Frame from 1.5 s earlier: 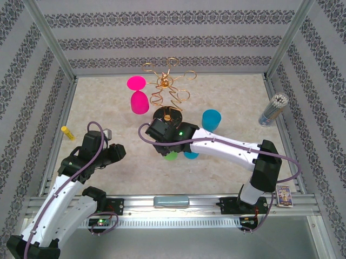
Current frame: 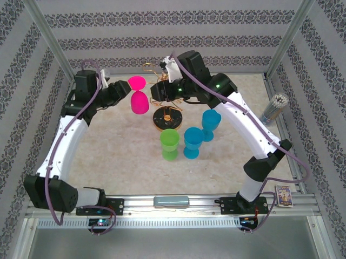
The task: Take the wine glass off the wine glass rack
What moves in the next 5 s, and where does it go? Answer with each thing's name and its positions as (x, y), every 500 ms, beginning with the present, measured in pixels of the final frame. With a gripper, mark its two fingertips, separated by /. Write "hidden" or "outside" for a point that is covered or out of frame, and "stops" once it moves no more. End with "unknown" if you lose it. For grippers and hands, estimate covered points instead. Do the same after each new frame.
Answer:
pink wine glass: (139, 97) (139, 97) (139, 97) (139, 97) (138, 96) (137, 94) (138, 93) (139, 92) (140, 92) (141, 91) (142, 88)
robot's left gripper: (125, 92)/(131, 88) (126, 85)/(131, 80) (127, 84)/(131, 79) (128, 83)/(131, 79) (129, 82)/(131, 80) (130, 79)/(130, 79) (133, 77)/(133, 77) (133, 77)/(133, 77) (134, 76)/(134, 76) (135, 75)/(135, 75) (135, 72)/(135, 72)

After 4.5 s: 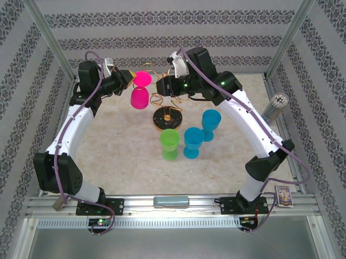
pink wine glass: (141, 91) (142, 88) (143, 90) (144, 88) (144, 87) (138, 86) (129, 84) (114, 94) (111, 119) (110, 132) (110, 135)
robot's left gripper: (135, 75)/(135, 75) (135, 72)/(135, 72) (137, 73)/(137, 73) (138, 72)/(138, 72) (139, 72)/(139, 72) (137, 71)/(137, 71) (126, 67)/(126, 67) (109, 78)/(109, 78) (111, 104)/(112, 104) (118, 119)/(118, 119) (127, 136)/(127, 136)
robot's right gripper: (157, 88)/(163, 87) (157, 88)/(163, 87) (157, 88)/(163, 87) (158, 88)/(164, 88) (158, 88)/(164, 87) (158, 88)/(164, 87) (158, 88)/(164, 87) (158, 88)/(164, 87) (161, 92)/(167, 91) (159, 109)/(165, 107) (163, 114)/(169, 112)

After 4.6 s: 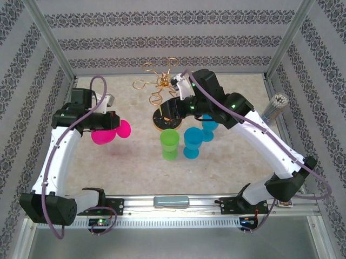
pink wine glass: (110, 134) (110, 135) (110, 133) (112, 129) (117, 128) (122, 127) (123, 127) (124, 127) (124, 126) (128, 124) (131, 123)
robot's left gripper: (120, 122)/(120, 122) (127, 139)/(127, 139) (130, 146)/(130, 146) (127, 145)/(127, 145) (128, 148)/(128, 148) (127, 148)/(127, 148) (127, 147)/(127, 147) (127, 147)/(127, 147) (127, 147)/(127, 147) (128, 145)/(127, 147) (128, 144)/(127, 147)
robot's right gripper: (161, 109)/(166, 108) (165, 115)/(170, 113) (173, 112)/(179, 111) (170, 112)/(175, 110) (146, 120)/(151, 116) (126, 124)/(133, 118) (121, 122)/(128, 115) (122, 123)/(127, 119) (124, 122)/(124, 122) (127, 119)/(127, 119) (135, 117)/(135, 117)

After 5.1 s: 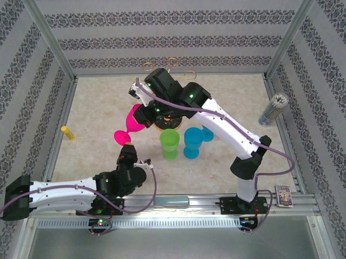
pink wine glass: (132, 123) (131, 123) (124, 113) (133, 104) (150, 112) (169, 125) (184, 138) (185, 152) (183, 156) (181, 160) (180, 162)
robot's left gripper: (128, 143)/(127, 146) (129, 143)/(128, 146) (131, 142)/(128, 148) (128, 140)/(127, 148) (125, 137)/(127, 145) (115, 128)/(123, 137) (112, 118)/(124, 125) (116, 116)/(129, 121) (117, 118)/(130, 120) stops
robot's right gripper: (136, 117)/(136, 117) (136, 117)/(136, 117) (128, 107)/(128, 107) (135, 102)/(135, 102) (162, 104)/(162, 104) (182, 122)/(182, 122) (185, 138)/(185, 138) (184, 152)/(184, 152) (181, 157)/(181, 157) (176, 161)/(176, 161) (175, 164)/(175, 164)

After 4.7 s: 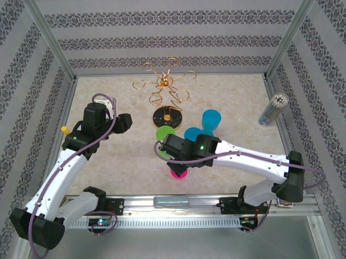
robot's left gripper: (118, 119)/(129, 118) (118, 120)/(129, 118) (119, 120)/(130, 119) (118, 121)/(130, 119) (105, 115)/(124, 112) (100, 113)/(120, 112) (99, 117)/(118, 116) (97, 118)/(117, 116) (101, 125)/(119, 124) (99, 122)/(118, 121) (101, 121)/(120, 121)
robot's right gripper: (175, 163)/(175, 163) (174, 166)/(177, 163) (173, 159)/(181, 152) (210, 119)/(220, 118) (233, 113)/(244, 116) (233, 117)/(252, 122) (234, 117)/(251, 122) (232, 112)/(251, 116) (227, 116)/(246, 118) stops

